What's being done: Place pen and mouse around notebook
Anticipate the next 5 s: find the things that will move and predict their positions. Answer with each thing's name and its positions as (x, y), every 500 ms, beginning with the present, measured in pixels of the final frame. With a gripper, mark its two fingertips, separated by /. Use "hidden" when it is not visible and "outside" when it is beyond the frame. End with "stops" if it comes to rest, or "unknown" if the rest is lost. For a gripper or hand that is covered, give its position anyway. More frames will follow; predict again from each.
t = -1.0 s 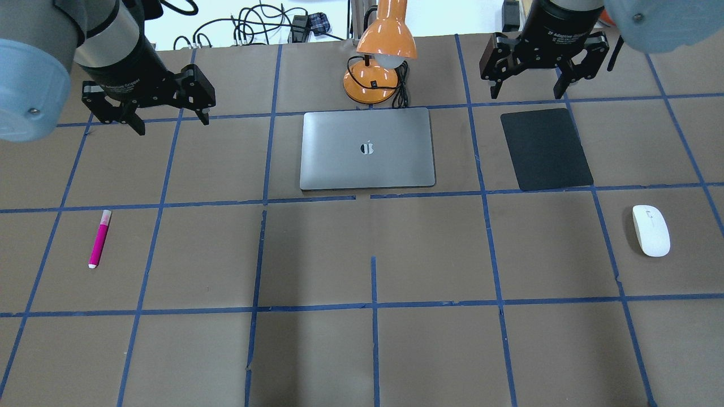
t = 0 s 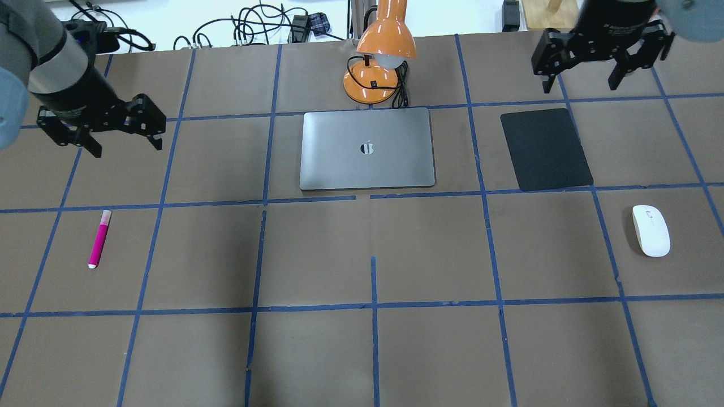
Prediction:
pink pen: (100, 239) (100, 239) (100, 239) (99, 239) (100, 235) (128, 222) (223, 196) (302, 202) (346, 220) (360, 220) (372, 220)
white computer mouse: (650, 231) (650, 231) (650, 231) (650, 231) (650, 231) (650, 221) (650, 182) (614, 145) (572, 130) (559, 139) (549, 147)
robot's left gripper: (106, 155)/(161, 148) (65, 194)/(110, 193) (83, 227)/(120, 228) (98, 233)/(117, 233) (102, 232)/(111, 232) (120, 214)/(130, 212) (208, 182)/(216, 176) (298, 205)/(302, 196) (342, 230)/(344, 220) (362, 225)/(363, 215) (357, 228)/(363, 199)
robot's right gripper: (550, 90)/(610, 88) (643, 130)/(700, 134) (636, 202)/(684, 204) (630, 232)/(675, 232) (631, 234)/(675, 234) (632, 237)/(669, 235) (643, 210)/(672, 208) (595, 137)/(623, 136) (544, 138)/(570, 139) (536, 149)/(562, 151) (540, 116)/(581, 118)

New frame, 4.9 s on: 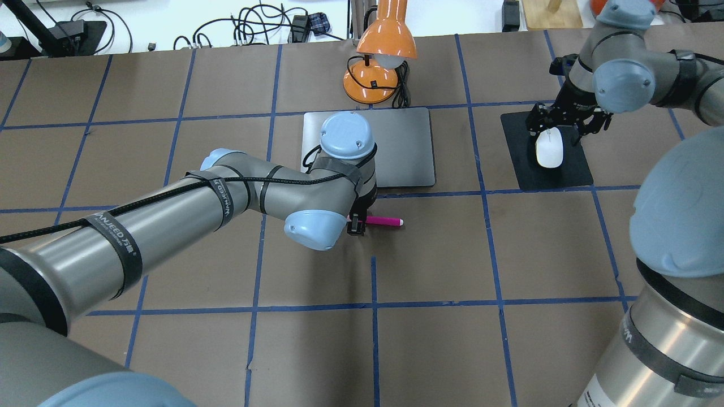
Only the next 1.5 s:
robot's left gripper: (359, 230)/(363, 204) (305, 206)/(334, 174) (177, 167)/(231, 156) (131, 159)/(191, 150)
robot's right gripper: (538, 128)/(577, 129) (516, 88)/(562, 86) (486, 121)/(542, 118) (500, 135)/(558, 133)

